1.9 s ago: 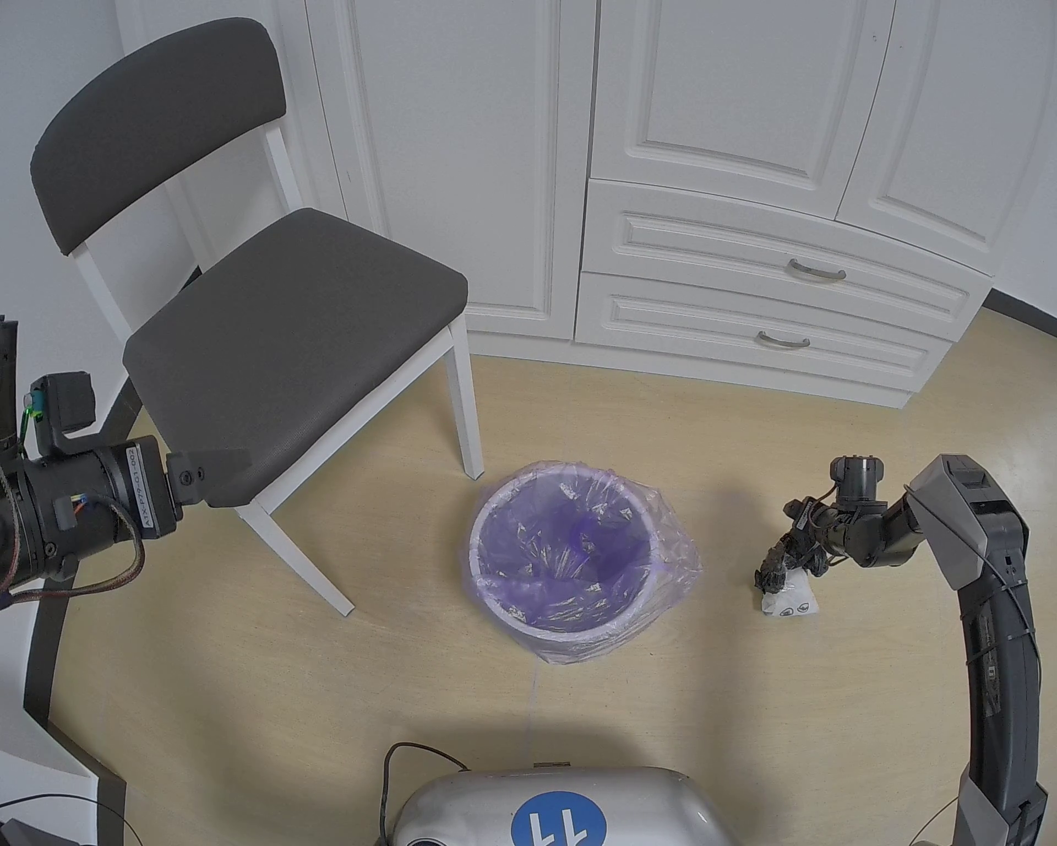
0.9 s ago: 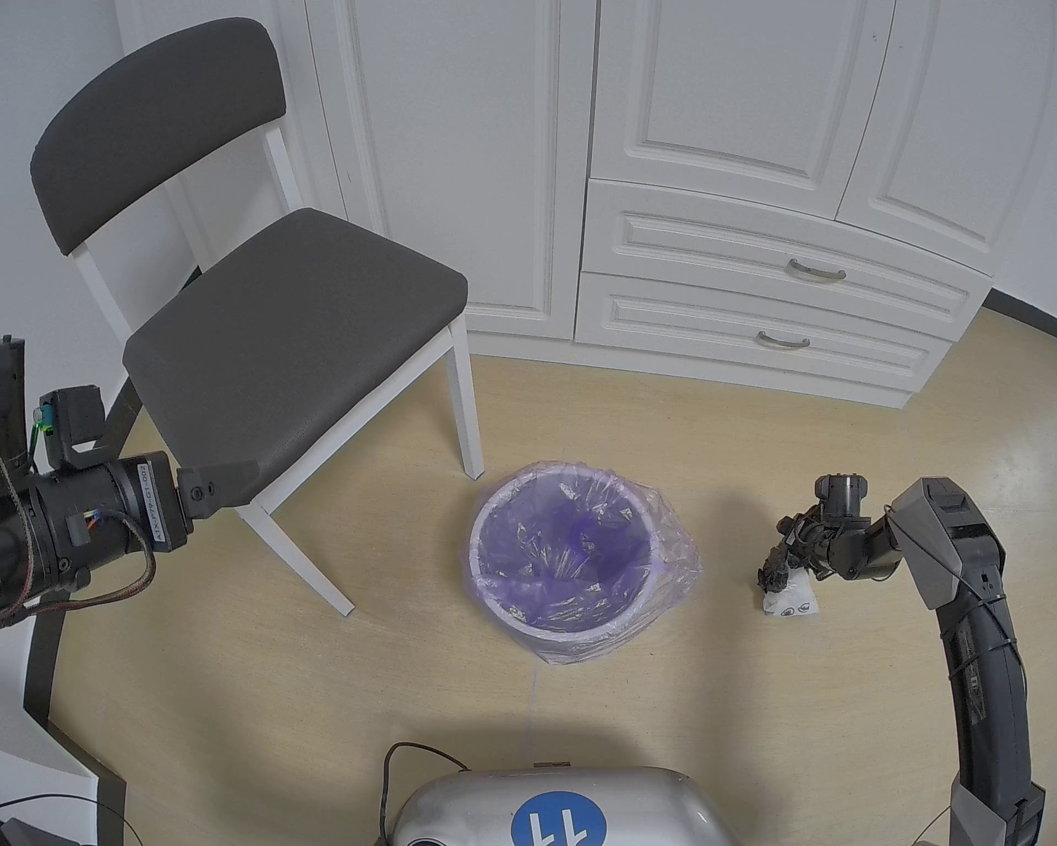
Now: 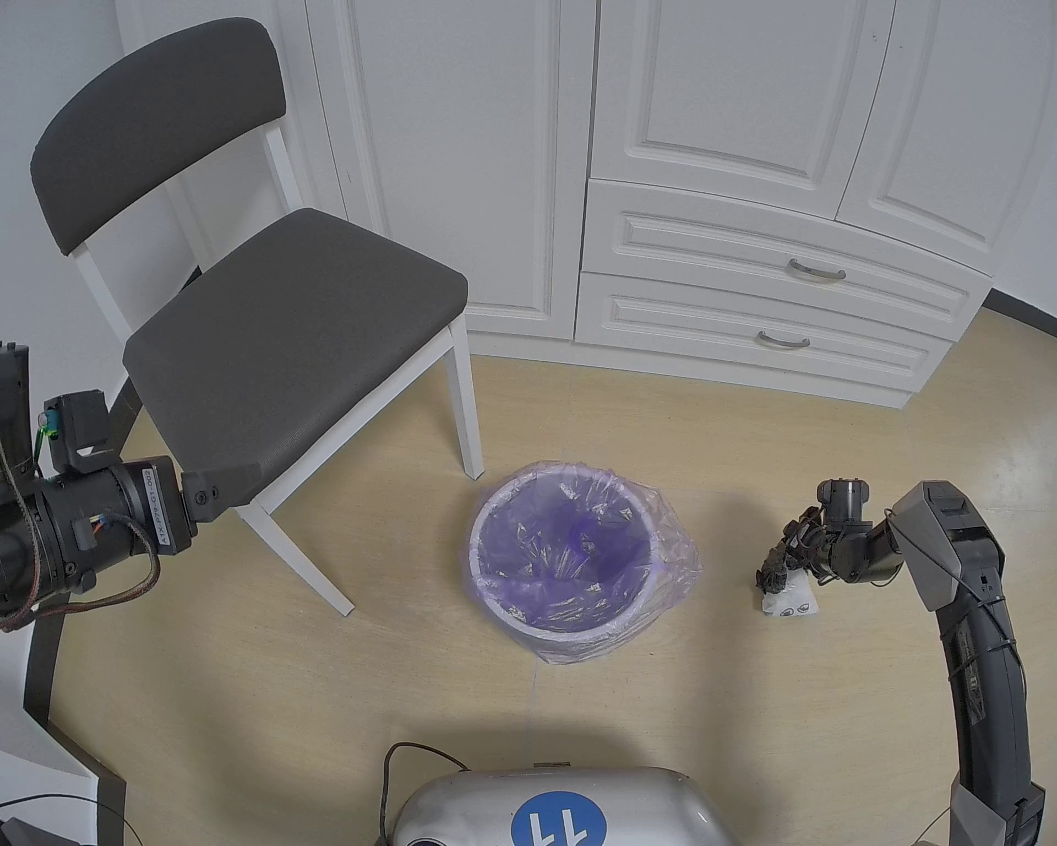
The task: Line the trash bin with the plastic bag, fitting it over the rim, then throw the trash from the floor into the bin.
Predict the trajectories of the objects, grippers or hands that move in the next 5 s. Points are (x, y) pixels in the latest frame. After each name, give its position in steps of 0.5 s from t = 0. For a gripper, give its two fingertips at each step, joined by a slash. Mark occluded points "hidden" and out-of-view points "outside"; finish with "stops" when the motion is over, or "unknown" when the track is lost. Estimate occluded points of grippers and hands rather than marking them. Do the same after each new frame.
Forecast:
crumpled black plastic wrapper with white label: (786, 580) (789, 577) (795, 571) (801, 565) (806, 547) (859, 524) (777, 478) (692, 446) (596, 469) (555, 510) (562, 568)
robot's left gripper: (169, 474)/(255, 467) (166, 477)/(253, 477) (215, 506)/(305, 518) (235, 520)/(326, 532) (213, 503)/(304, 512) (192, 487)/(283, 500) (164, 465)/(256, 482) (136, 438)/(227, 454) (129, 435)/(219, 450) (112, 430)/(198, 439) (105, 428)/(189, 436)
robot's right gripper: (790, 531)/(829, 558) (806, 542)/(809, 544) (813, 537)/(816, 539) (818, 534)/(821, 536) (828, 511)/(831, 513) (868, 481)/(872, 483) (834, 456)/(839, 455) (697, 384)/(703, 385) (600, 427)/(606, 428) (568, 491)/(574, 492) (573, 545)/(578, 545)

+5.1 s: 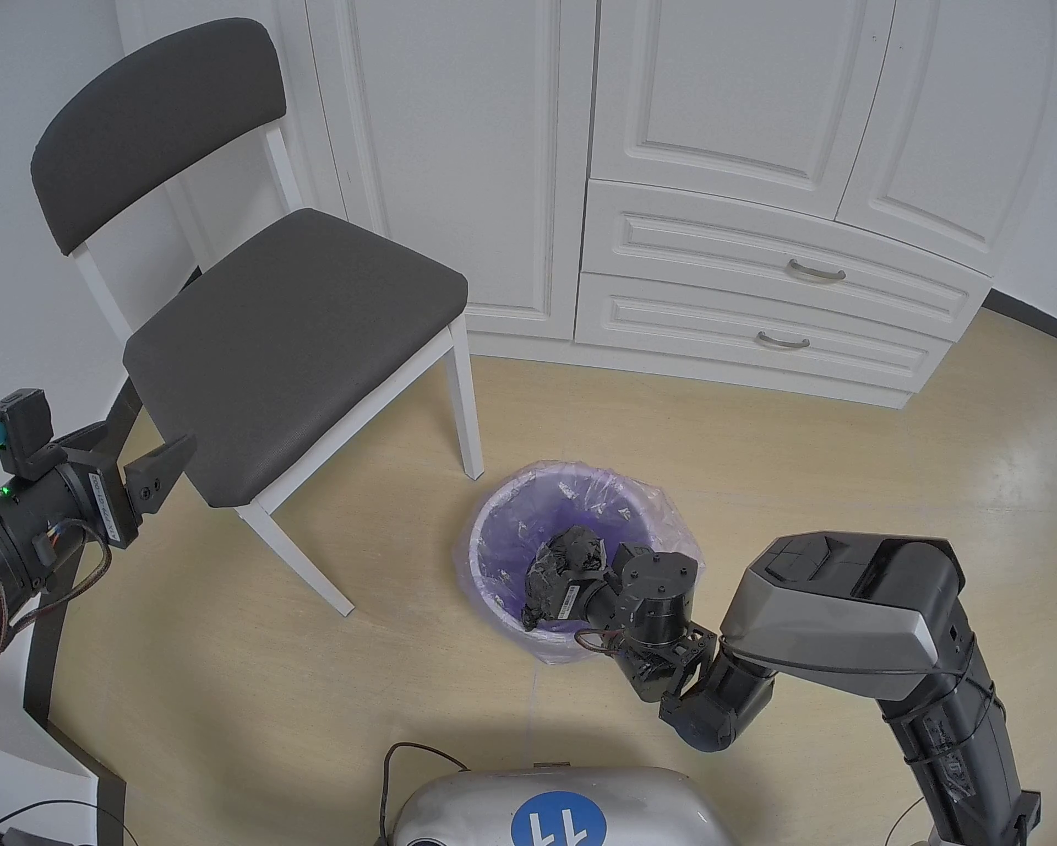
crumpled black plastic wrapper with white label: (565, 580) (564, 565) (562, 549) (560, 543) (557, 549) (553, 556) stops
robot's left gripper: (104, 428)/(188, 435) (106, 432)/(190, 442) (110, 435)/(195, 447) (109, 435)/(194, 447) (107, 433)/(192, 445) (108, 435)/(193, 447) (108, 434)/(192, 446) (110, 437)/(196, 450) (118, 448)/(204, 462) (100, 409)/(182, 413) (74, 318)/(153, 310)
robot's right gripper: (573, 551)/(578, 551) (572, 530)/(577, 530) (577, 484)/(582, 485) (581, 534)/(586, 535) (573, 532)/(579, 533) (565, 533)/(570, 533) (532, 527)/(601, 535) (536, 510)/(610, 518) (636, 498)/(716, 481) (820, 482)/(888, 459) (872, 361)/(942, 371)

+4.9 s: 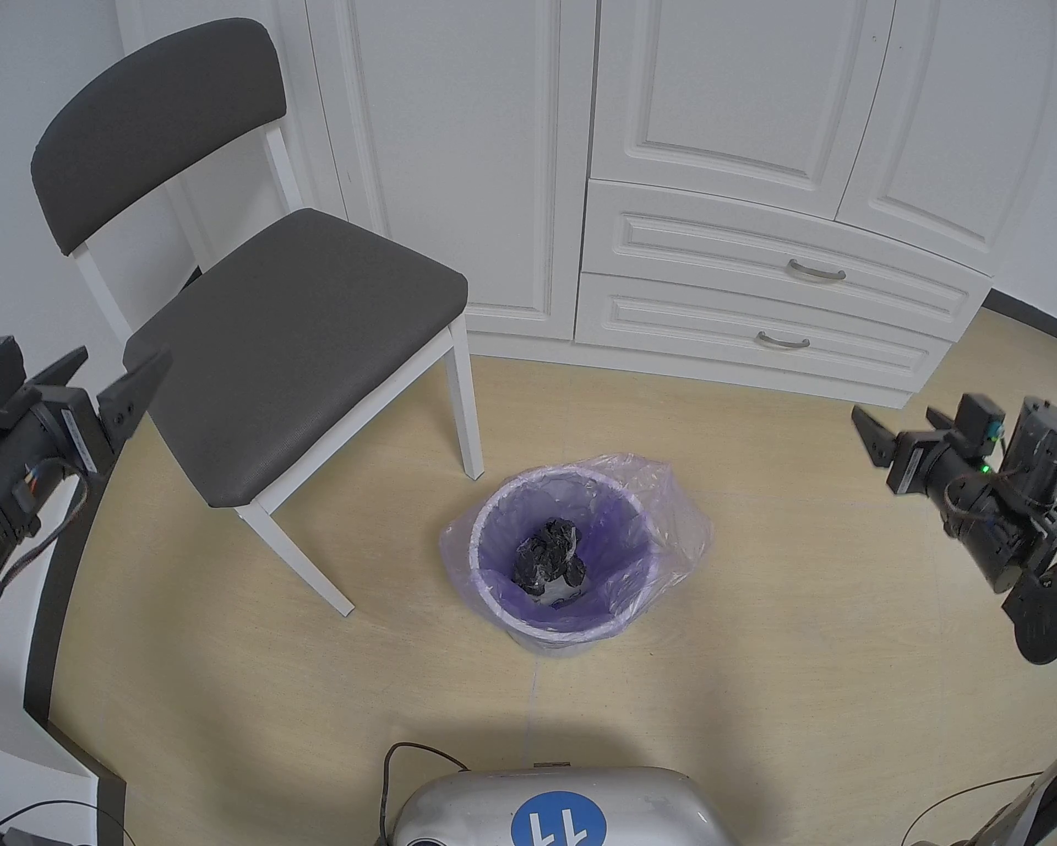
robot's left gripper: (83, 351)/(162, 348) (50, 246)/(121, 224) outside outside outside outside outside outside outside outside/(12, 672) outside/(44, 690)
robot's right gripper: (859, 410)/(929, 411) (916, 266)/(986, 290) outside outside outside outside outside outside outside (1019, 686)/outside (988, 716)/(1048, 675)

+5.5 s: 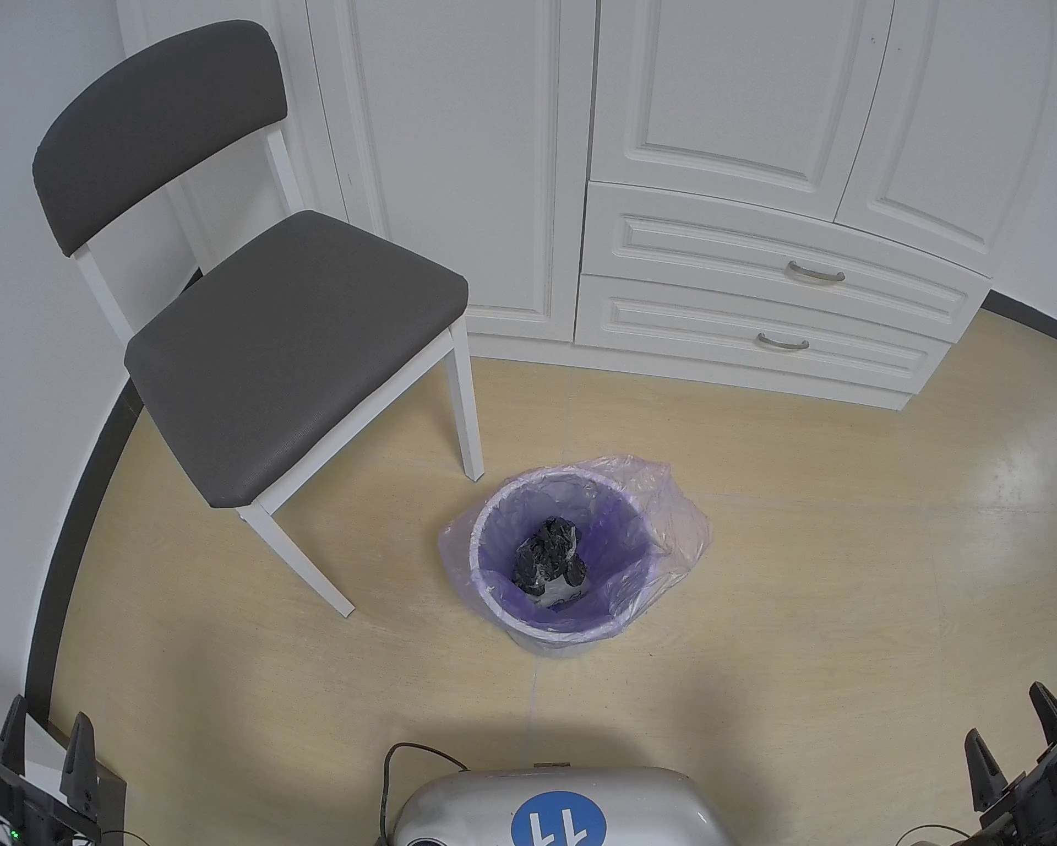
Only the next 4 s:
robot's left gripper: (23, 700)/(82, 715) (35, 707)/(98, 727) (47, 709)/(122, 748) stops

